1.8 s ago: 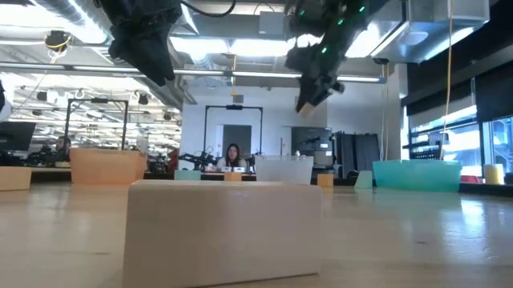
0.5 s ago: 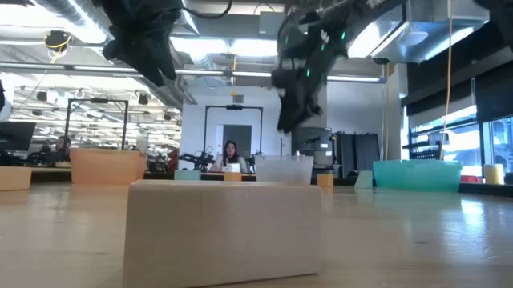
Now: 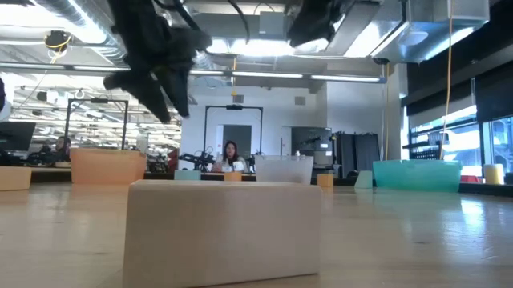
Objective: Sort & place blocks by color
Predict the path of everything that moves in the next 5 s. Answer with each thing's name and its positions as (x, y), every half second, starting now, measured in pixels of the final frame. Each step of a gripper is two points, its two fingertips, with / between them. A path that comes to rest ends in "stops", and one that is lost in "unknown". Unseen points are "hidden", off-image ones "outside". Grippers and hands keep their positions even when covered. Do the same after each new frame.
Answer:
robot's left gripper: (171, 124)/(186, 118) (189, 169)/(207, 166) (190, 171)/(209, 169) (188, 191)/(207, 190) (180, 204)/(196, 205) (212, 184)/(224, 186) (262, 134)/(272, 133) (279, 145)/(288, 143) (274, 152)/(286, 150) (262, 131)/(272, 130) (206, 93)/(204, 88)
robot's right gripper: (289, 38)/(291, 46) (297, 5)/(296, 17) (298, 5)/(297, 17) (299, 6)/(297, 17) (301, 8)/(299, 20) (305, 4)/(302, 16) (318, 26)/(319, 31) (318, 27)/(319, 32) (318, 27)/(319, 32) (337, 41)/(338, 45) (362, 24)/(355, 37)

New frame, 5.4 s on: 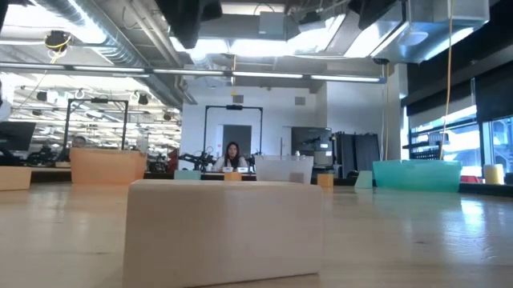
pale pink rectangular block: (223, 232) (223, 232) (223, 232) (223, 232) (223, 232) (223, 232) (223, 232) (223, 232) (225, 229) (236, 211) (232, 209)
robot's left gripper: (190, 45)/(174, 16) (198, 71)/(201, 30) (190, 69)/(160, 0) (229, 134)/(220, 103) (275, 127)/(283, 76) (257, 117)/(262, 78) (224, 132)/(221, 95) (242, 116)/(249, 85) (225, 197)/(226, 193) (193, 232)/(183, 248) (201, 231)/(200, 249)
robot's right gripper: (377, 14)/(364, 28) (386, 5)/(370, 19) (387, 3)/(370, 17) (385, 1)/(369, 16) outside/(366, 14) (371, 3)/(358, 15) (367, 6)/(354, 17) (356, 19)/(347, 27) (351, 24)/(344, 32) (349, 23)/(342, 31) (347, 21)/(340, 30)

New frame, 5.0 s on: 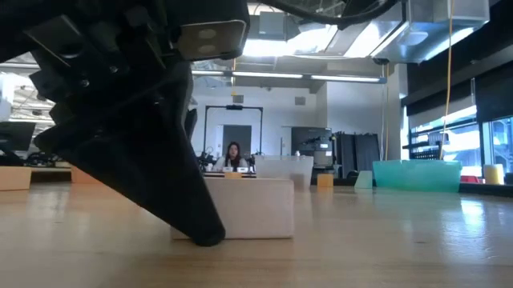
pale pink rectangular block: (232, 209) (232, 209) (252, 205) (274, 129) (269, 118) (278, 128) (280, 175) stops
robot's left gripper: (201, 231)/(200, 249) (204, 232)/(201, 252) (221, 226)/(223, 238) (266, 135)/(273, 138) (266, 124)/(273, 123) (274, 135)/(281, 132) (271, 138)/(282, 134) (276, 116)/(286, 110) (255, 87)/(261, 80) (236, 73)/(241, 63) (238, 69)/(245, 56)
robot's right gripper: (347, 21)/(340, 30) (344, 19)/(338, 28) (343, 18)/(337, 27) (345, 20)/(338, 28) (347, 20)/(340, 29) (350, 21)/(342, 30) (350, 21)/(342, 30) (373, 32)/(366, 42) (437, 16)/(428, 29) outside outside

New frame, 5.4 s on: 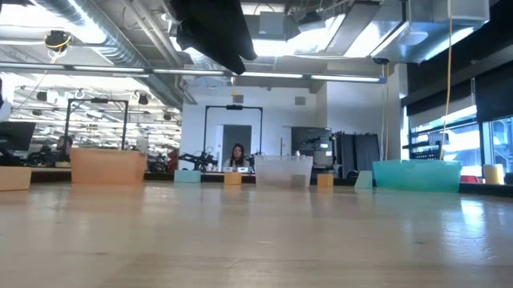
mint green block: hidden hidden hidden hidden hidden hidden hidden hidden (473, 151) (416, 101) (410, 86)
robot's right gripper: outside outside outside outside outside outside outside outside (484, 165)/(482, 158) (406, 98)/(412, 92) (409, 89)/(417, 86)

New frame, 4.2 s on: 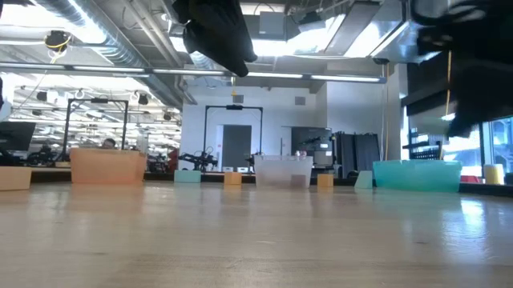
mint green block: (442, 126) (398, 84) (418, 88) (409, 125) (406, 150) hidden hidden hidden hidden hidden hidden
robot's left gripper: (247, 73)/(253, 61) (245, 70)/(249, 58) (268, 56)/(277, 44) (270, 53)/(283, 48) (271, 53)/(283, 48) (255, 69)/(266, 65) (161, 110)/(170, 106) (48, 86)/(62, 97) outside/(13, 124) outside outside
robot's right gripper: (450, 135)/(453, 128) (400, 90)/(408, 86) (418, 95)/(427, 91) (406, 131)/(414, 127) (399, 150)/(412, 147) (383, 148)/(396, 148) (358, 88)/(363, 96) (357, 22)/(353, 38) outside/(357, 15) stops

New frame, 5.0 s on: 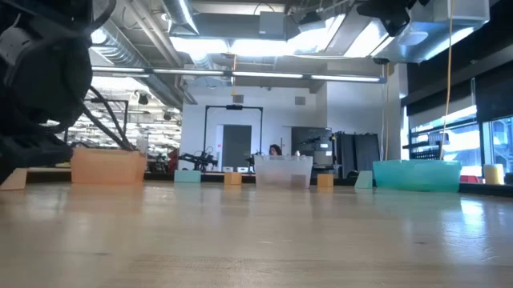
orange rectangular block: (7, 178) (25, 175) (42, 171) (102, 145) (127, 138) (125, 141) (124, 143) (125, 147) (125, 149) stops
robot's left gripper: outside outside (21, 160)/(32, 169) (99, 123)/(107, 131) (116, 132)/(123, 139) (113, 134)/(122, 142) (114, 135)/(121, 142) (114, 141)/(122, 148) (117, 143)/(125, 149) (115, 147)/(123, 152) (115, 146)/(122, 151)

